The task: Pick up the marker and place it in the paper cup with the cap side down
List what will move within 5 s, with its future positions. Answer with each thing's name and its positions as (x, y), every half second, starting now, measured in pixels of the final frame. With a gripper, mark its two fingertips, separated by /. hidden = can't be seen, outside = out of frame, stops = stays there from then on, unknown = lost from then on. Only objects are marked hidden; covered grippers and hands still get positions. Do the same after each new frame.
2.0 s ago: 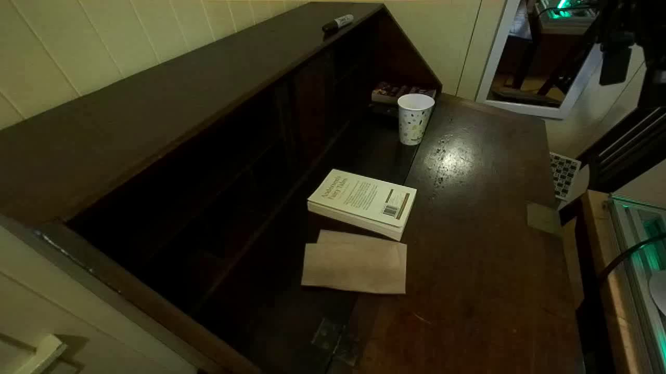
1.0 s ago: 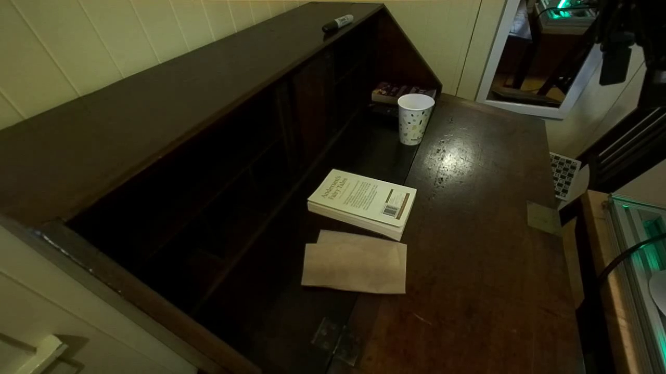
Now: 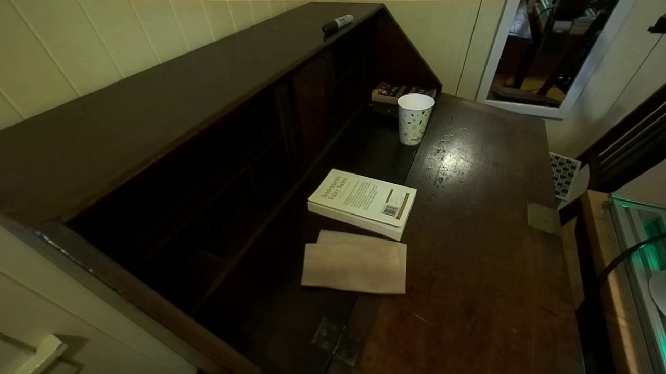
gripper: (547, 35)/(544, 51) (513, 12)/(501, 24) (506, 11)/(493, 22) (498, 1)/(473, 9) outside outside outside outside outside outside outside

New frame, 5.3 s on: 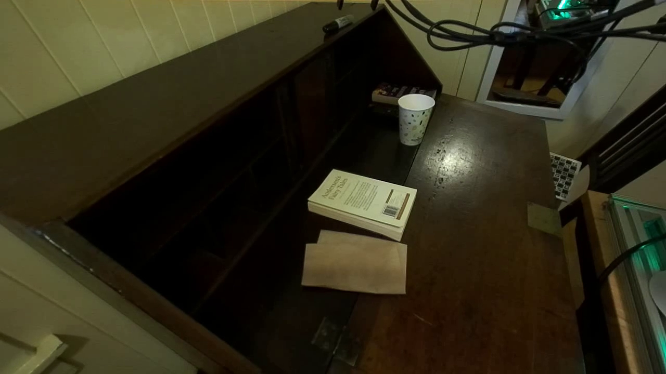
marker with black cap: (338, 23) (338, 23) (338, 23) (338, 23) (348, 23) (350, 23) (355, 19) (363, 20) (377, 25) (388, 29) (393, 32)
gripper: (375, 5)/(344, 5) (368, 10)/(340, 9) (357, 16)/(340, 15) (357, 17)/(335, 16) (350, 17)/(344, 17) (350, 17)/(344, 17) (352, 13)/(346, 13) (358, 9)/(352, 8) (371, 14)/(365, 13) (385, 20)/(379, 19) (388, 21)/(383, 20)

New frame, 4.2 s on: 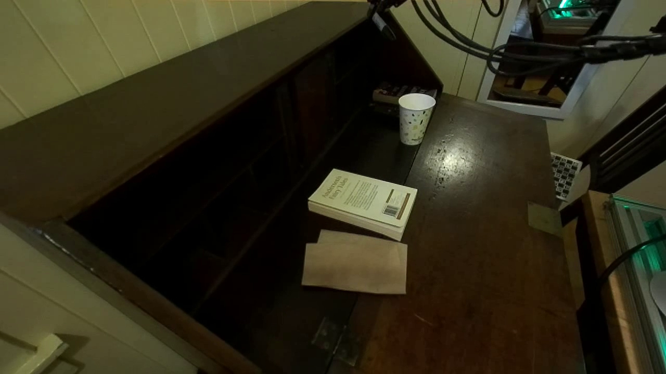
marker with black cap: (384, 27) (390, 30) (396, 33) (394, 45) (402, 55) (411, 59) (410, 63) (412, 71) (414, 79) hidden hidden
gripper: (378, 16)/(372, 15) (385, 21)/(380, 20) (389, 19)/(383, 19) (385, 28)/(379, 28) (394, 38)/(388, 39) (404, 40)/(398, 41) (403, 42)/(397, 43) (407, 47)/(401, 48) (407, 54)/(401, 55) (409, 53)/(403, 54) (408, 46)/(402, 48)

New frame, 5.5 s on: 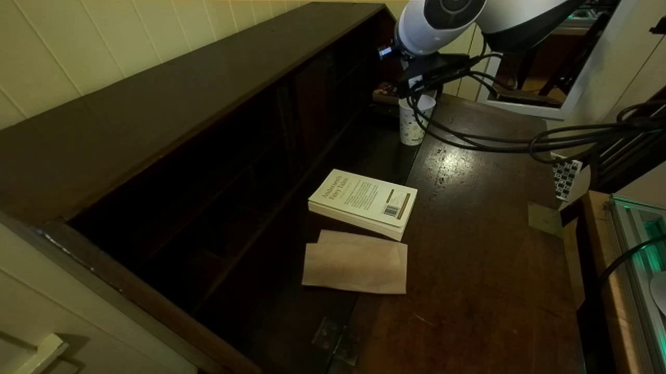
gripper: (402, 48)/(396, 50) (408, 50)/(402, 52) (407, 52)/(401, 55) (410, 56)/(404, 59) (408, 62)/(402, 65) (408, 67)/(401, 69) (408, 72)/(401, 75) (409, 76)/(402, 78) (408, 74)/(402, 76) (402, 75)/(396, 76) (395, 74)/(389, 75)

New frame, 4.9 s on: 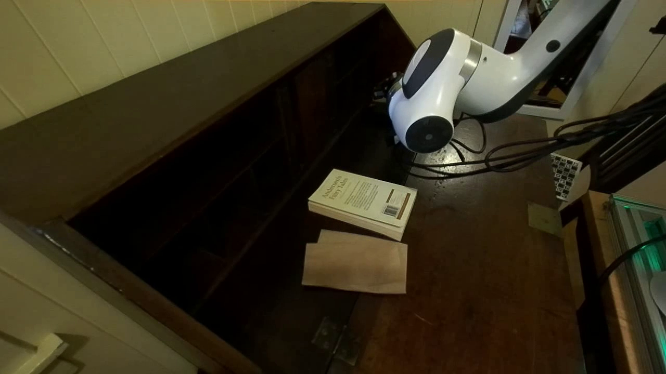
gripper: (396, 74)/(390, 75) (390, 76)/(384, 78) (391, 77)/(385, 79) (396, 78)/(381, 82) (404, 77)/(373, 86) (407, 67)/(373, 74) (408, 62)/(374, 67) (406, 64)/(374, 65) (406, 65)/(376, 65) (416, 65)/(388, 67) (428, 73)/(402, 77)

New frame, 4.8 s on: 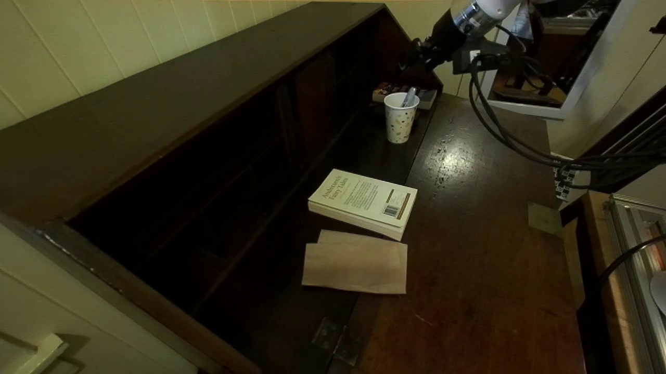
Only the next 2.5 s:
gripper: (425, 69)/(399, 72) (428, 81)/(404, 87) (428, 82)/(404, 89) (423, 88)/(401, 94) (432, 94)/(413, 101) (434, 78)/(416, 84)

